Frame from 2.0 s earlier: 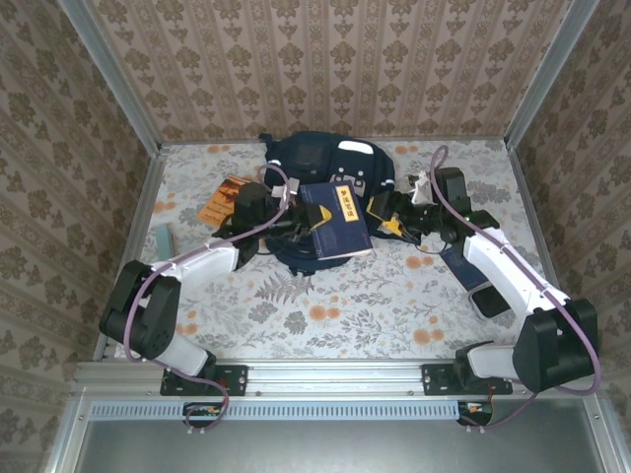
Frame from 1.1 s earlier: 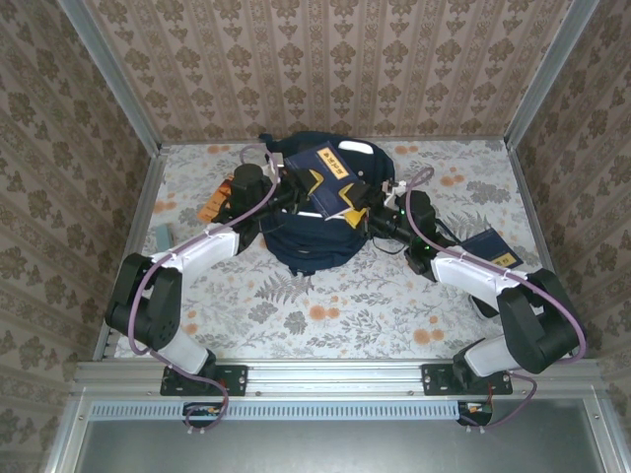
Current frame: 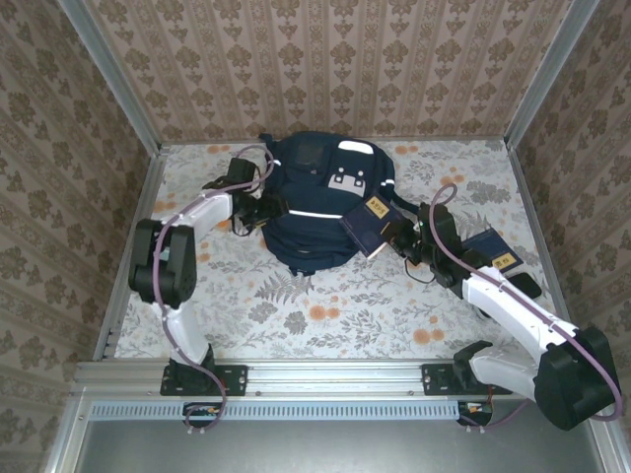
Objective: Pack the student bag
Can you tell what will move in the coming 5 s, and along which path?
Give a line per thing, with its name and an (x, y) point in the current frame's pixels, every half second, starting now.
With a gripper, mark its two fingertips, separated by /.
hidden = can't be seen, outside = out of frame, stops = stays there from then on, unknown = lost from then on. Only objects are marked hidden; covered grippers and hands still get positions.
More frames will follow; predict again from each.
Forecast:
navy blue backpack: (326, 200) (344, 203) (350, 206) (351, 207) (351, 207) (349, 204) (348, 201) (346, 199) (345, 199) stops
dark blue book with yellow label: (375, 226) (382, 231) (415, 233) (432, 238) (444, 244) (440, 245) (422, 238) (404, 230) hidden hidden hidden
robot's left gripper: (265, 222)/(284, 213) (295, 232)/(311, 225) (303, 229)/(323, 229) (342, 226)/(358, 238) (344, 228)/(356, 245) (351, 229)/(352, 231) (348, 174)/(349, 175) (350, 174)/(351, 175) (351, 173)/(352, 173) (348, 174)/(348, 174) (342, 172)/(342, 172)
robot's right gripper: (384, 231)/(386, 233) (391, 235)/(393, 237) (424, 240)/(425, 241) (448, 248)/(450, 250) (452, 251)/(454, 253) (450, 251)/(452, 254) (433, 242)/(435, 244) (410, 230)/(411, 232) (373, 208)/(374, 210) (357, 189)/(358, 192) (356, 194)/(362, 208)

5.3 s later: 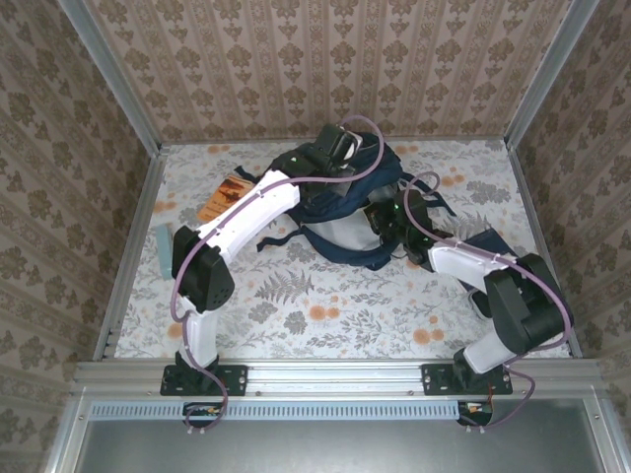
navy blue backpack: (339, 198) (326, 196) (317, 198) stops
dark blue book with yellow label: (480, 259) (480, 259) (480, 259) (465, 259) (432, 260) (418, 268) (404, 277) (404, 277) (404, 277) (402, 276) (410, 261)
robot's left gripper: (339, 172)/(340, 173) (327, 192)/(328, 192) (304, 209)/(328, 218) (300, 206)/(333, 215) (296, 208)/(330, 214) (311, 219)/(340, 223) (364, 251)/(384, 255) (375, 262)/(388, 264) (382, 270)/(393, 270) (382, 270)/(391, 270) (378, 260)/(398, 260)
robot's right gripper: (366, 210)/(366, 212) (394, 219)/(403, 230) (440, 235)/(466, 254) (431, 235)/(459, 251) (377, 251)/(406, 261) (387, 245)/(415, 259) (420, 270)/(438, 282) (418, 277)/(434, 288) (417, 278)/(430, 288) (423, 280)/(427, 283) (425, 262)/(425, 262)

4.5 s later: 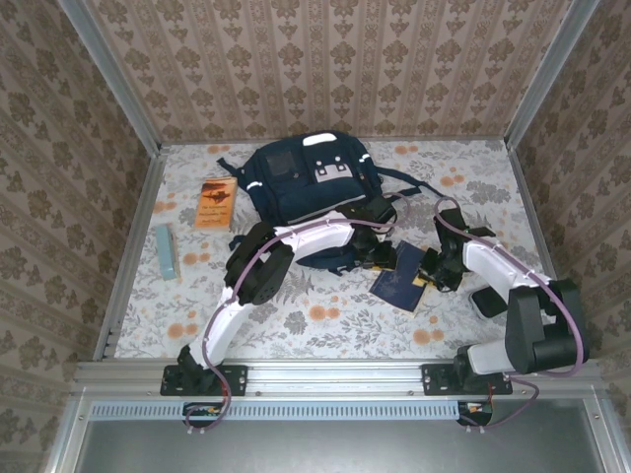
dark blue book with yellow label: (402, 276) (410, 261) (394, 241) (372, 219) (361, 208) (351, 194) (342, 180) (339, 171) (362, 182) (385, 193) (398, 210)
robot's left gripper: (382, 270)/(391, 270) (378, 259)/(398, 259) (337, 217)/(363, 213) (346, 206)/(360, 203) (349, 202)/(350, 201) (319, 178)/(320, 177) (314, 169)/(315, 167) (319, 170)/(320, 168) (318, 176)/(320, 169) (298, 196)/(319, 186) (321, 212)/(346, 223)
robot's right gripper: (424, 280)/(427, 282) (425, 261)/(425, 262) (403, 227)/(403, 227) (388, 214)/(388, 214) (385, 213)/(391, 218) (365, 220)/(376, 239) (350, 194)/(352, 217) (344, 185)/(343, 203) (346, 191)/(346, 194) (392, 208)/(393, 210) (421, 237)/(422, 239)

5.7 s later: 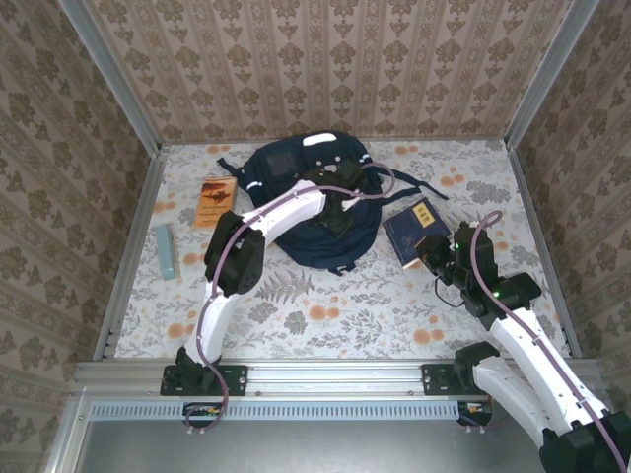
navy blue backpack: (317, 198) (317, 198) (320, 199) (334, 208) stops
dark blue book with yellow label: (417, 233) (415, 235) (420, 236) (401, 228) (387, 220) (372, 210) hidden hidden hidden hidden hidden
robot's left gripper: (323, 216)/(338, 229) (331, 220)/(336, 225) (338, 199)/(338, 200) (348, 183)/(348, 183) (357, 186)/(357, 186) (359, 186)/(359, 186) (359, 186)/(359, 186) (358, 185)/(358, 185) (356, 184)/(356, 184) (348, 184)/(359, 190) (253, 191)/(285, 187)
robot's right gripper: (420, 244)/(422, 246) (419, 245)/(421, 247) (423, 247)/(425, 249) (408, 242)/(409, 243) (386, 247)/(387, 249) (374, 224)/(376, 226) (361, 221)/(362, 223) (348, 206)/(355, 222) (363, 223)/(366, 231) (400, 241)/(409, 254) (397, 243)/(426, 261)

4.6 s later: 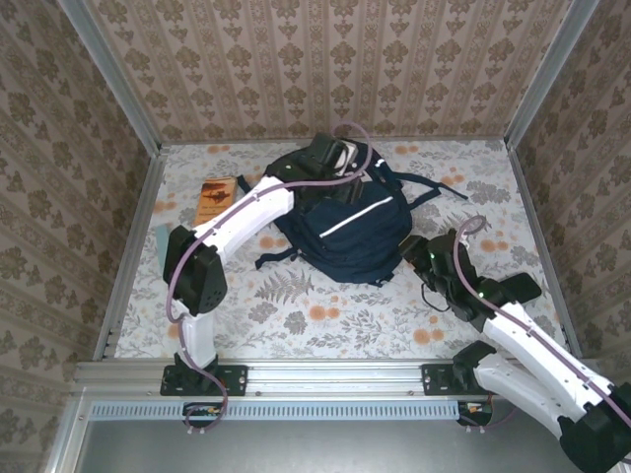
orange paperback book: (216, 203) (216, 203) (216, 203) (221, 221) (238, 263) (240, 281) (242, 289) (252, 291) (278, 304) (290, 311) (290, 311)
robot's left gripper: (335, 182)/(354, 189) (232, 195)/(264, 189) (215, 213)/(243, 201) (222, 232)/(246, 217) (240, 277)/(265, 260) (235, 293)/(264, 276) (212, 277)/(236, 262) (229, 289)/(244, 281) (266, 302)/(281, 298) (265, 303)/(286, 297) (264, 311)/(283, 303)
robot's right gripper: (406, 243)/(421, 259) (392, 243)/(422, 260) (384, 245)/(413, 261) (385, 245)/(412, 262) (384, 257)/(410, 273) (381, 271)/(409, 286) (361, 260)/(390, 273) (354, 262)/(384, 273) (346, 273)/(375, 280) (316, 301)/(339, 303) (309, 302)/(318, 303)

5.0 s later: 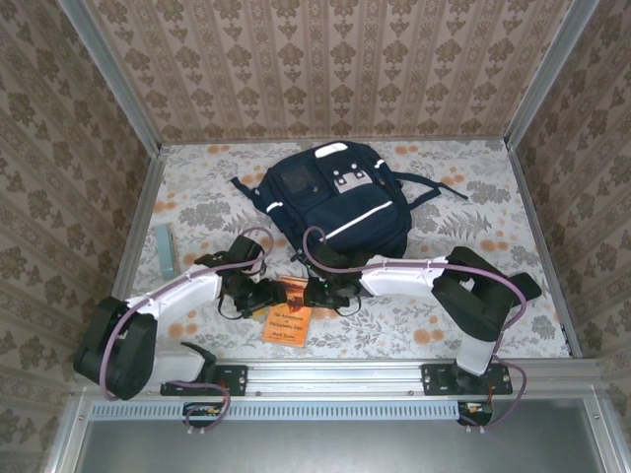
orange paperback book: (290, 311) (294, 310) (294, 310) (294, 309) (295, 306) (297, 301) (309, 268) (317, 240) (317, 234) (317, 225) (315, 213)
robot's left gripper: (264, 311)/(282, 303) (273, 314)/(294, 305) (273, 311)/(286, 306) (276, 310)/(284, 307) (277, 309)/(284, 307) (272, 307)/(285, 302) (262, 255)/(284, 240) (285, 237)/(302, 223) (301, 226)/(311, 216) (306, 220)/(309, 218) (297, 189)/(300, 187)
robot's right gripper: (309, 302)/(319, 303) (312, 299)/(318, 299) (310, 299)/(319, 300) (310, 299)/(314, 300) (306, 298)/(312, 299) (308, 299)/(310, 299) (320, 261)/(321, 261) (335, 227)/(335, 227) (334, 225)/(334, 225) (337, 221)/(343, 226) (349, 218)/(363, 235)

